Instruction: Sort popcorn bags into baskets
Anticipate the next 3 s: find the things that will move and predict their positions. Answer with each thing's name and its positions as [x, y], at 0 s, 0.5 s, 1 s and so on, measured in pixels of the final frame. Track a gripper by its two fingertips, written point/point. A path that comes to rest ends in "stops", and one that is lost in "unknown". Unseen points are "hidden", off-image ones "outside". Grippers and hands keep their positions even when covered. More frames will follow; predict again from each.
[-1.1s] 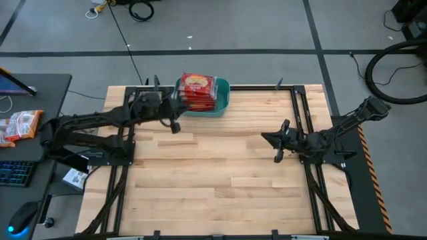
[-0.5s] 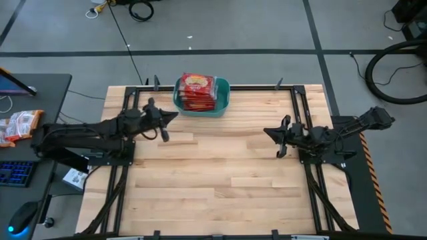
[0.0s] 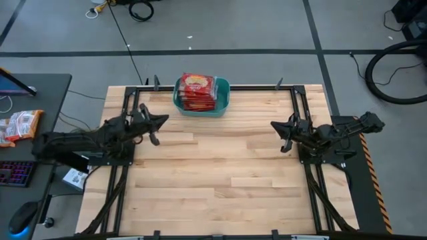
robot's left gripper: [169, 115]/[170, 116] [161, 116]/[162, 116] [159, 121]/[159, 121] stops
robot's right gripper: [271, 123]/[271, 123] [277, 113]/[278, 113] stops

